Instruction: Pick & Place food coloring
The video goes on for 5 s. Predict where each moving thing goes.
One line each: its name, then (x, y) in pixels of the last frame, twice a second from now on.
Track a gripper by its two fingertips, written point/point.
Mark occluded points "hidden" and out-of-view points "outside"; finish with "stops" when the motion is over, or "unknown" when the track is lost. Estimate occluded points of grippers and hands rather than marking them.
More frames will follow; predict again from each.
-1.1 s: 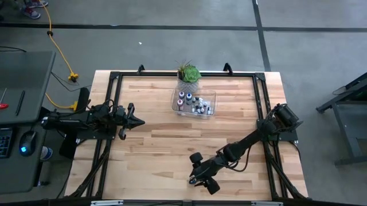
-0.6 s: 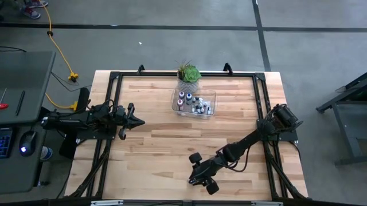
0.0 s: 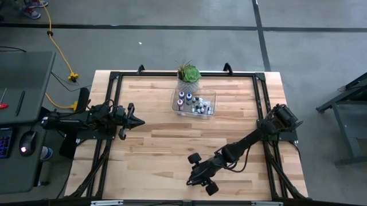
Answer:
blue food coloring bottle: (190, 182) (185, 170) (189, 134) (196, 105) (193, 102) (190, 103) (188, 105) stops
right gripper: (188, 179)/(192, 185) (182, 167)/(185, 174) (186, 131)/(188, 138) (193, 101)/(194, 108) (190, 98)/(190, 104) (188, 99)/(188, 104) (186, 100)/(186, 106) (189, 98)/(188, 106) (195, 97)/(194, 104) (219, 115)/(219, 117) (227, 121)/(227, 122)

